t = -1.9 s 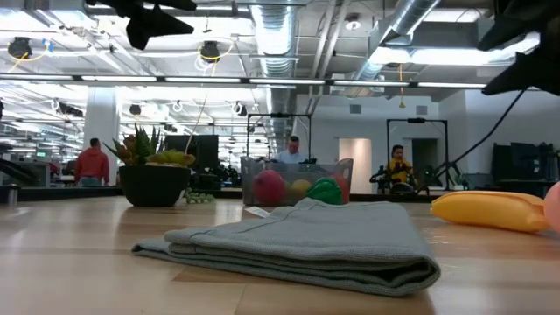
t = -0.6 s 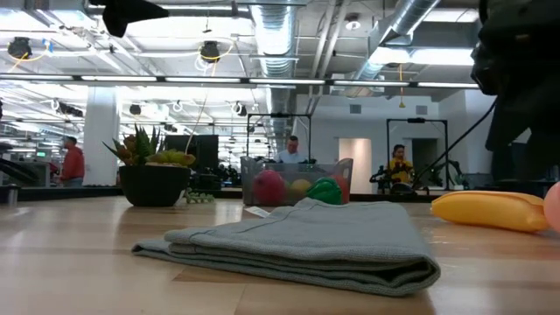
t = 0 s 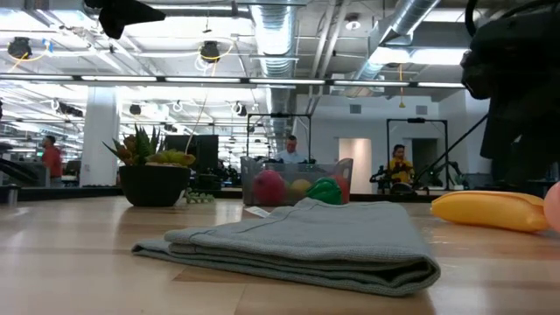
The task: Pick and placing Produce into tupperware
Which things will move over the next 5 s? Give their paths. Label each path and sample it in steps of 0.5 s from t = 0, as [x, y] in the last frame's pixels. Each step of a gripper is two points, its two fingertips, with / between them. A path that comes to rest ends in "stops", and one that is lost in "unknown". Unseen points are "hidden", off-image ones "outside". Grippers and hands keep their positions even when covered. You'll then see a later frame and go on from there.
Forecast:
yellow toy banana: [492, 211] [492, 211] [492, 211] [492, 211] [490, 210] [477, 205] [456, 186] [428, 147] [392, 115] [369, 96] [354, 85]
robot's right gripper: [485, 155]/[509, 182] [474, 179]/[496, 199] [483, 207]/[506, 223] [483, 214]/[508, 226] [487, 218]/[507, 227] [468, 212]/[483, 218] [451, 191]/[465, 200] [423, 146]/[438, 159] [384, 114]/[396, 128] [365, 96]/[376, 111] [351, 85]/[360, 100]

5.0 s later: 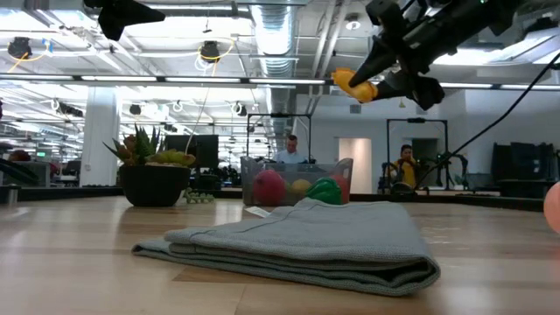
yellow toy banana: [354, 85] [347, 79] [344, 73] [343, 72] [321, 84] [307, 110] [302, 133] [293, 139] [294, 147] stops
robot's right gripper: [351, 85]/[360, 100] [343, 79]/[352, 94] [340, 73]/[348, 89] [339, 72]/[348, 88] [317, 85]/[327, 100] [303, 110]/[313, 123] [299, 136]/[310, 148] [288, 143]/[299, 154] stops

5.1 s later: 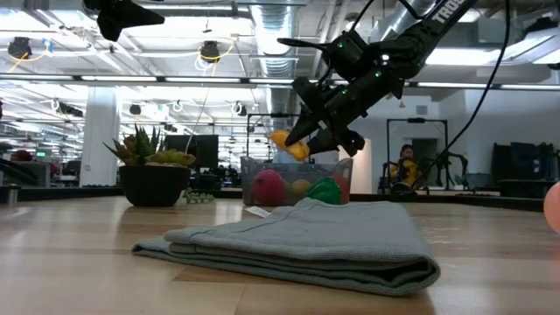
yellow toy banana: [290, 145] [291, 191] stops
robot's left gripper: [165, 20]/[164, 0] [165, 21]/[164, 0] [164, 23]/[164, 3] [163, 26]/[163, 7] [163, 26]/[163, 7] [163, 26]/[163, 7] [163, 26]/[163, 5] [162, 29]/[164, 6] [154, 45]/[155, 27] [144, 44]/[143, 25] [140, 41]/[139, 22]
robot's right gripper: [286, 143]/[298, 154] [286, 143]/[298, 155] [277, 123]/[287, 133] [293, 114]/[303, 123] [322, 111]/[333, 119] [335, 105]/[350, 114] [340, 113]/[363, 125] [343, 113]/[365, 125] [305, 101]/[337, 124] [304, 132]/[340, 153] [316, 145]/[353, 161]

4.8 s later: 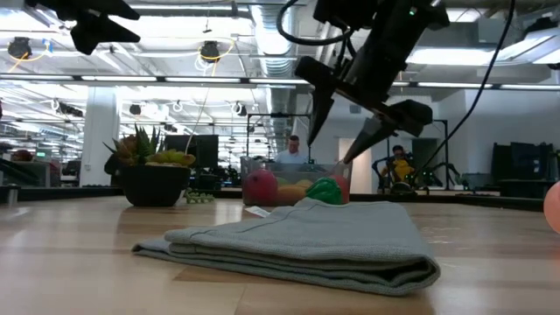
robot's right gripper: [310, 143]/[347, 160] [315, 146]/[352, 161] [315, 150]/[351, 164] [308, 168]/[344, 182] [309, 176]/[345, 188] [302, 174]/[336, 186] [304, 176]/[338, 187] [304, 176]/[337, 188] [302, 182]/[336, 194] stops

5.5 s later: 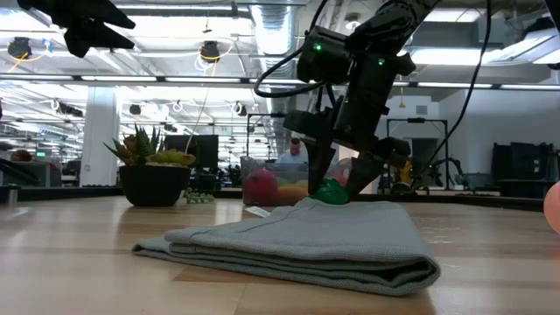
green toy bell pepper: [330, 193] [331, 193] [332, 193] [332, 193] [324, 184] [315, 175] [306, 163] [291, 140] [287, 121] [297, 123] [304, 126]
robot's right gripper: [311, 191]/[345, 201] [315, 193]/[346, 201] [316, 193]/[345, 201] [317, 193]/[344, 200] [315, 190]/[343, 198] [306, 179]/[334, 188] [296, 161]/[324, 172] [278, 132]/[305, 146] [275, 112]/[299, 125] [288, 119]/[311, 127] [293, 124]/[315, 130]

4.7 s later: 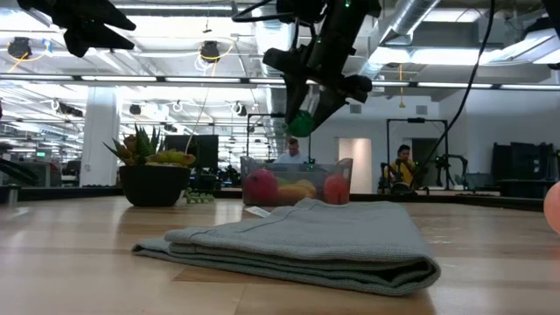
green toy bell pepper: [301, 123] [306, 127] [306, 129] [305, 130] [304, 133] [297, 149] [296, 162] [296, 165] [294, 164] stops
robot's right gripper: [290, 122]/[313, 128] [296, 126]/[317, 131] [298, 129]/[319, 134] [295, 130]/[316, 135] [295, 130]/[315, 136] [291, 146]/[311, 151] [287, 165]/[308, 169] [286, 164]/[307, 169] [280, 161]/[302, 167] stops

